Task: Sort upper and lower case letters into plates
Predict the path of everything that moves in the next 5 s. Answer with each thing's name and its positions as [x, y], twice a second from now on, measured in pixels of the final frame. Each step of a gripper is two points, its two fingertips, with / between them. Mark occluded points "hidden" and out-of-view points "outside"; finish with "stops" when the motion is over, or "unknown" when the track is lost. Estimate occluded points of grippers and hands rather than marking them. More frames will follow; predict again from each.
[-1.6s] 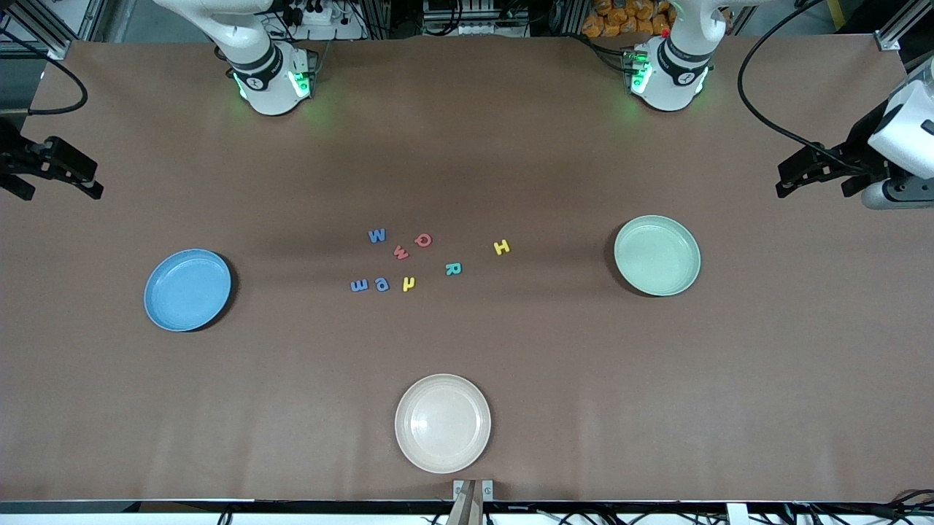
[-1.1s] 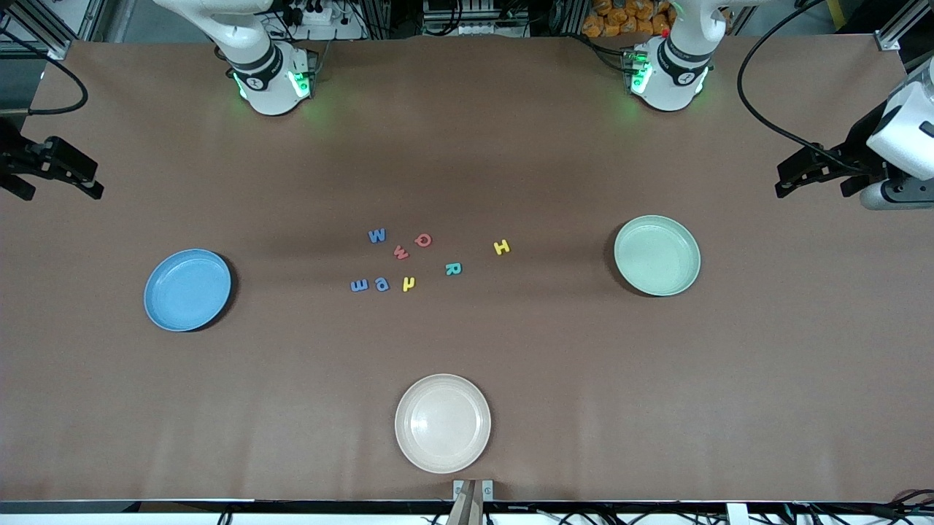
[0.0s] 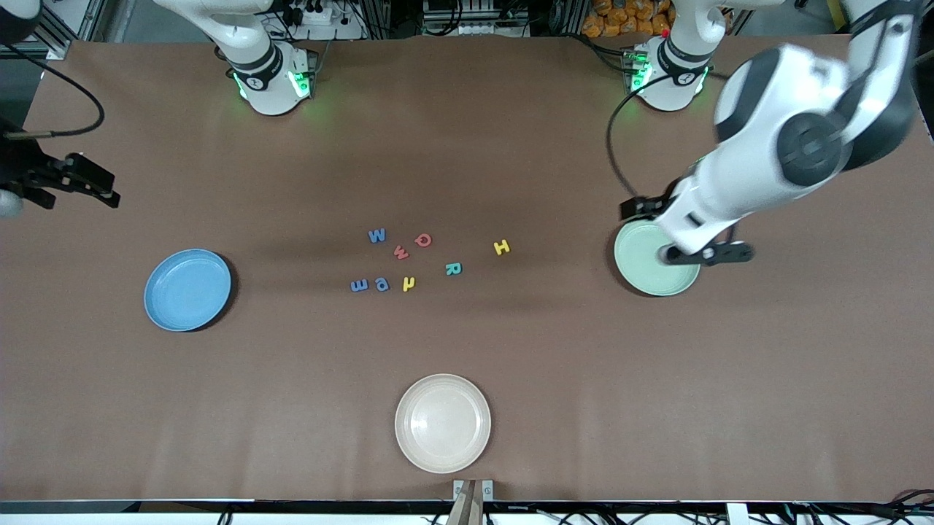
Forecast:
robot's left gripper: [632, 217]/[682, 215] [551, 249]/[595, 241] [511, 267]/[546, 250] [496, 260]/[529, 242] [483, 262]/[515, 244] [486, 258]/[517, 242] [485, 258]/[516, 241] [489, 255]/[509, 244] [492, 254]/[505, 246] [493, 254]/[506, 247] [501, 255]/[515, 248]
robot's right gripper: [57, 204]/[116, 203] [100, 215]/[152, 213] [109, 230]/[160, 228] [136, 247]/[182, 254] [164, 260]/[201, 282] [211, 273]/[242, 302] [249, 281]/[273, 315] [268, 283]/[288, 319] [277, 285]/[295, 322] [296, 288]/[310, 326] [335, 278]/[346, 314]

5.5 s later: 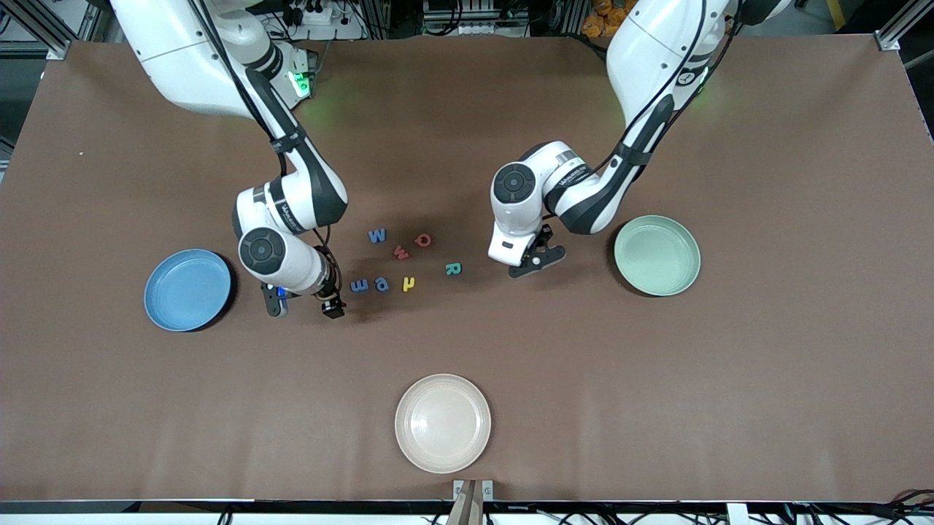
robot's left gripper: [517, 258]/[529, 253] [552, 256]/[565, 253] [611, 259]/[625, 261] [629, 256]/[645, 262] [616, 252]/[653, 262] [574, 248]/[612, 247] [494, 244]/[533, 241] [451, 259]/[490, 258] [441, 266]/[478, 260] stops
robot's right gripper: [332, 268]/[342, 304] [350, 267]/[356, 302] [361, 264]/[367, 299] [359, 265]/[365, 300] [359, 266]/[365, 300] [359, 267]/[365, 301] [361, 270]/[366, 302] [361, 284]/[363, 294] [320, 296]/[323, 306] [236, 289]/[241, 299] [166, 273]/[173, 282]

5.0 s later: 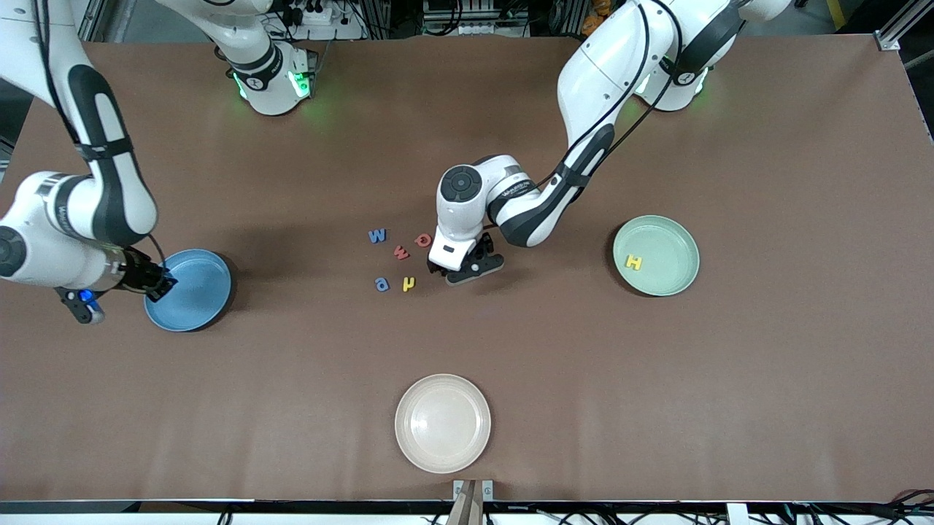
robot's left gripper: [442, 273]/[476, 260] [444, 274]/[474, 262] [449, 274]/[465, 267] [448, 274]/[466, 266] [449, 271]/[467, 263] [449, 268]/[467, 258] [451, 267]/[465, 259] [455, 266]/[467, 258] [461, 264]/[473, 256] [486, 269]/[500, 264] [550, 271]/[566, 271]
robot's right gripper: [168, 274]/[175, 283] [155, 261]/[177, 290] [155, 261]/[178, 290] [156, 261]/[180, 291] [157, 261]/[181, 291] [157, 261]/[181, 290] [158, 261]/[182, 291] [167, 262]/[191, 292] [205, 266]/[228, 297] [267, 267]/[289, 300] [316, 267]/[335, 301]

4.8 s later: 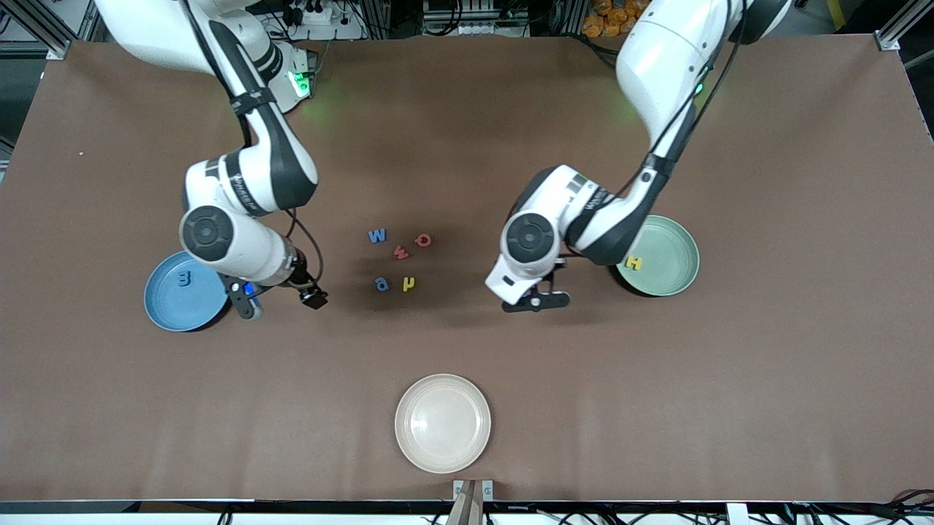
robot's left gripper: [520, 272]/[535, 270] [586, 263]/[601, 265] [627, 236]/[642, 239] [627, 233]/[647, 238] [605, 236]/[642, 240] [555, 230]/[593, 225] [530, 235]/[570, 225] [507, 239]/[546, 226] [468, 236]/[505, 220] [448, 250]/[481, 233] [432, 252]/[460, 228]
robot's right gripper: [301, 260]/[322, 295] [332, 279]/[351, 312] [362, 279]/[382, 309] [363, 277]/[381, 307] [371, 273]/[387, 304] [374, 270]/[391, 300] [379, 278]/[388, 295] [375, 282]/[381, 294] [326, 288]/[333, 301] [224, 290]/[234, 301] [136, 270]/[147, 280]

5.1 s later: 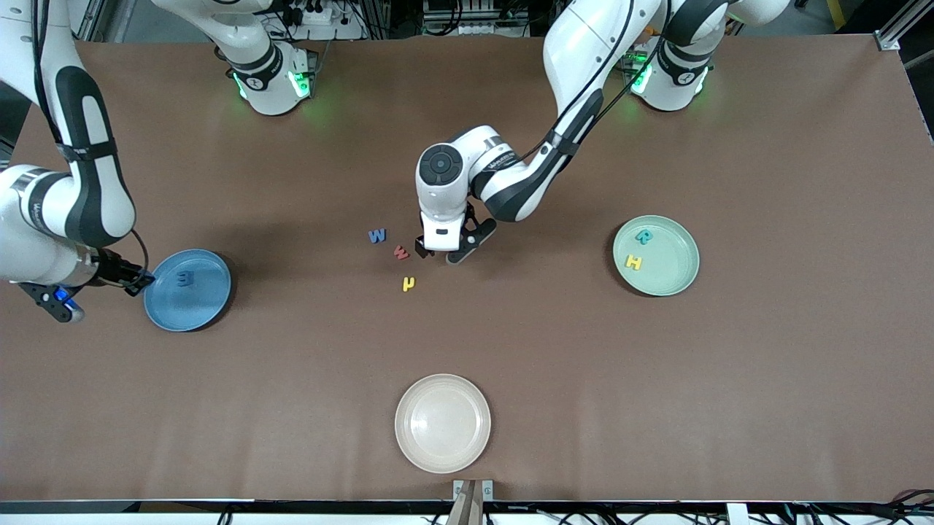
robot's left gripper: [431, 252]/[458, 228] [419, 250]/[444, 225] [414, 251]/[438, 226] [415, 253]/[438, 227] [415, 251]/[434, 229] [416, 248]/[429, 233] [418, 246]/[428, 235] [429, 249]/[439, 237] [428, 249]/[439, 237] [424, 246]/[435, 234] [421, 246]/[432, 235]
robot's right gripper: [140, 271]/[151, 281] [165, 277]/[175, 287] [165, 271]/[189, 294] [173, 272]/[199, 297] [176, 272]/[202, 297] [176, 272]/[202, 297] [182, 274]/[208, 299] [193, 277]/[218, 303] [221, 284]/[245, 311] stops

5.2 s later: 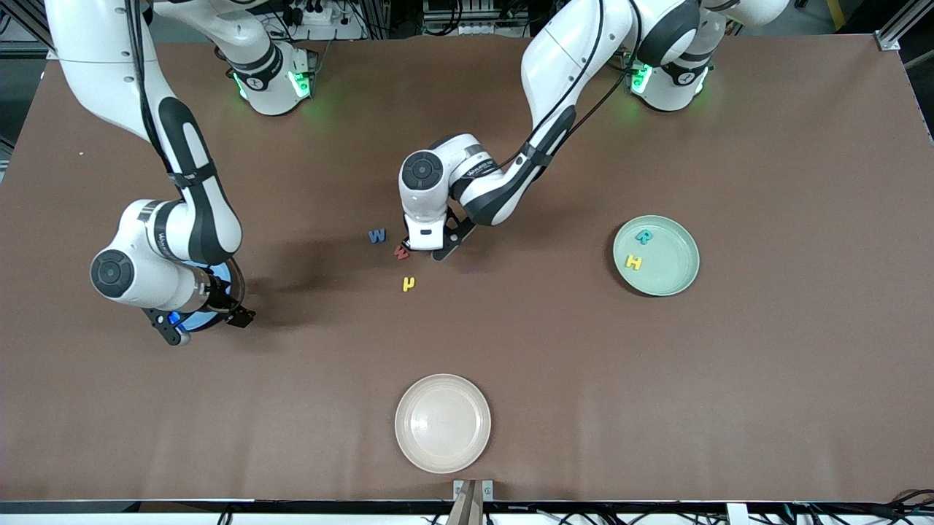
robot's left gripper: [422, 245]/[432, 235] [429, 248]/[438, 238] [485, 255]/[499, 247] [555, 254]/[571, 252] [617, 244]/[633, 245] [655, 238]/[669, 242] [649, 237]/[672, 242] [634, 239]/[671, 246] [584, 257]/[623, 255] [544, 262]/[582, 255] [535, 267]/[573, 257]
robot's right gripper: [228, 287]/[251, 314] [228, 287]/[251, 314] [242, 289]/[265, 317] [311, 288]/[341, 308] [361, 287]/[395, 300] [368, 289]/[404, 297] [378, 283]/[415, 289] [389, 275]/[425, 282] [388, 278]/[424, 284] [400, 280]/[422, 285] [409, 281]/[419, 284]

